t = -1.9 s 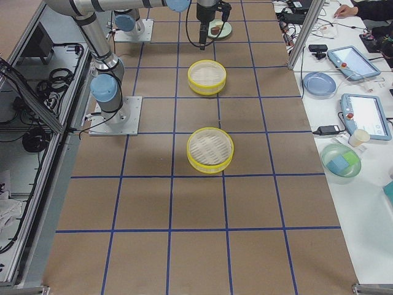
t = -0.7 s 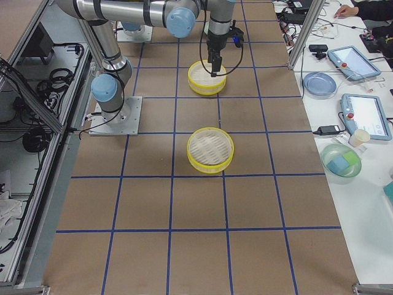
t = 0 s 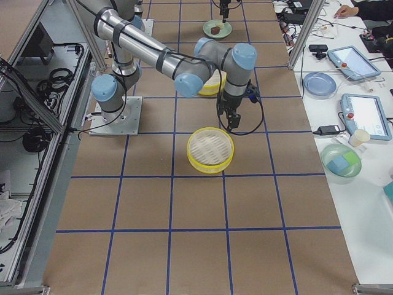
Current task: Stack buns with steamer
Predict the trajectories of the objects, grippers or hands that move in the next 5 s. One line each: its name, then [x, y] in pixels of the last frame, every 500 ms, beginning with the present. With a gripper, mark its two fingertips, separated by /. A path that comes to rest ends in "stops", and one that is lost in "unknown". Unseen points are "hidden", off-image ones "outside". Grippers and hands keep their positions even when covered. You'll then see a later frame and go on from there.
yellow steamer basket: [210, 150] [210, 150] [210, 150] [209, 144] [208, 137] [206, 129] [205, 111] [205, 95] [205, 83] [209, 80] [212, 78]
robot's left gripper: [224, 19]/[226, 25] [223, 23]/[226, 29] [222, 27]/[224, 32] [222, 29]/[223, 31] [225, 23]/[226, 24] [223, 23]/[223, 24] [217, 40]/[218, 40] [213, 56]/[213, 57] [209, 68]/[209, 69] [207, 66]/[209, 72] [207, 64]/[210, 72]
robot's right gripper: [220, 115]/[228, 130] [220, 147]/[227, 163] [217, 161]/[223, 176] [216, 167]/[219, 174] [215, 168]/[215, 170] [214, 153]/[214, 154] [214, 127]/[215, 128] [211, 104]/[212, 106] [212, 97]/[212, 98] [214, 97]/[214, 98] [219, 90]/[219, 91]

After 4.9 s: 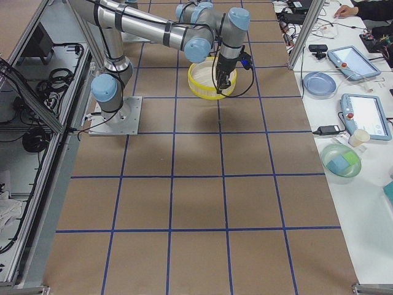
yellow steamer basket: [212, 78] [213, 77] [215, 76] [214, 71] [212, 69] [209, 69] stops
robot's left gripper: [207, 64]/[210, 72] [208, 62]/[211, 70] [217, 47]/[218, 53] [222, 27]/[223, 33] [223, 19]/[223, 25] [223, 22]/[223, 28] [219, 29]/[220, 35] [217, 33]/[218, 36] [221, 31]/[221, 32] [223, 25]/[223, 26] [219, 33]/[219, 34]
robot's right gripper: [218, 92]/[218, 93] [219, 90]/[220, 91] [219, 91]/[220, 92] [217, 83]/[218, 84] [214, 78]/[214, 79] [212, 79]/[212, 80] [211, 81]/[211, 82] [210, 81]/[210, 82] [213, 72]/[215, 78] [215, 48]/[217, 59] [214, 33]/[215, 44]

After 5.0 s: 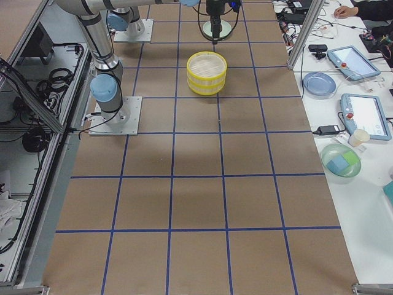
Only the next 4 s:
robot's left gripper: [219, 33]/[219, 34] [213, 45]/[213, 46] [206, 52]/[207, 55] [205, 51]/[209, 58] [211, 39]/[214, 47] [218, 15]/[219, 22] outside/[218, 2] outside outside

